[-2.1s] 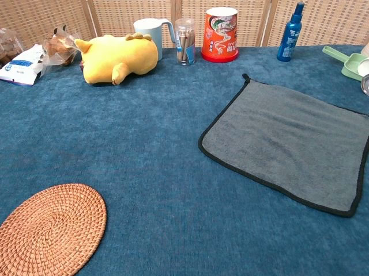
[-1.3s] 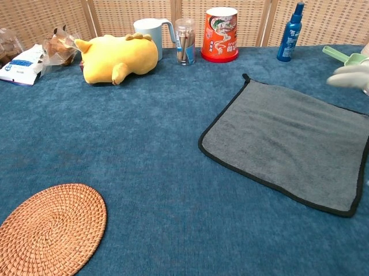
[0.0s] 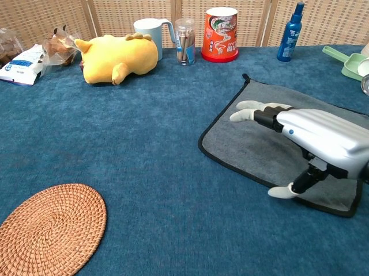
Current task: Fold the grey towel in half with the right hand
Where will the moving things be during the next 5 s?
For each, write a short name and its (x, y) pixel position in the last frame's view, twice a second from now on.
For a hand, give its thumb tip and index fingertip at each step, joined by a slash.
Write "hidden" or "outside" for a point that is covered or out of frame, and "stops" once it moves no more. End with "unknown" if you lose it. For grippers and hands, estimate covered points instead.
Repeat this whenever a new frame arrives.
right robot hand: (269, 193)/(230, 119) (253, 189)/(219, 123) (246, 191)/(214, 133) (241, 189)/(210, 132) (244, 189)/(214, 134) (246, 170)/(221, 132) (254, 179)/(223, 132) (260, 181)/(227, 128) (265, 177)/(243, 143) (266, 175)/(259, 167) (265, 171)/(261, 167)

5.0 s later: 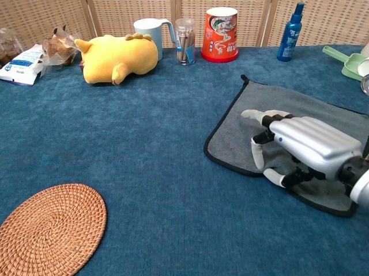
grey and blue towel: (296, 142) (297, 135) (300, 126) (299, 120) (296, 116) (296, 114) (296, 112) (296, 111) (297, 114) stops
right robot hand: (265, 171)/(261, 167) (264, 146)/(260, 143) (267, 118)/(263, 115) (272, 102)/(269, 99) (277, 92)/(273, 89) (279, 89)/(276, 86) (283, 83)/(277, 80) (287, 79)/(275, 50) (302, 91)/(287, 42) (299, 115)/(276, 57) (294, 135)/(263, 74)

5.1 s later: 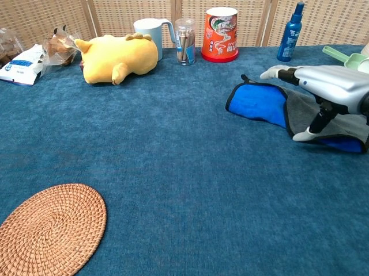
right robot hand: (293, 139)/(261, 77) (299, 142)/(265, 83) (302, 137)/(275, 99) (302, 128)/(297, 119) (307, 124)/(311, 122) (319, 118)/(322, 116) (329, 115)/(332, 112) (329, 119)/(332, 116) (329, 133)/(309, 88) (323, 135)/(297, 74) (313, 125)/(296, 88)

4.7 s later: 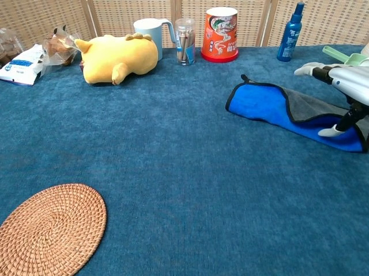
right robot hand: (318, 133)/(295, 73) (309, 118)/(297, 102) (306, 116)/(303, 110) (311, 113)/(308, 109) (324, 104)/(322, 98) (346, 95)/(346, 89) (357, 98)/(359, 91) (345, 108)/(350, 63) (320, 103)/(323, 85) (308, 104)/(310, 95) (307, 106)/(302, 91)

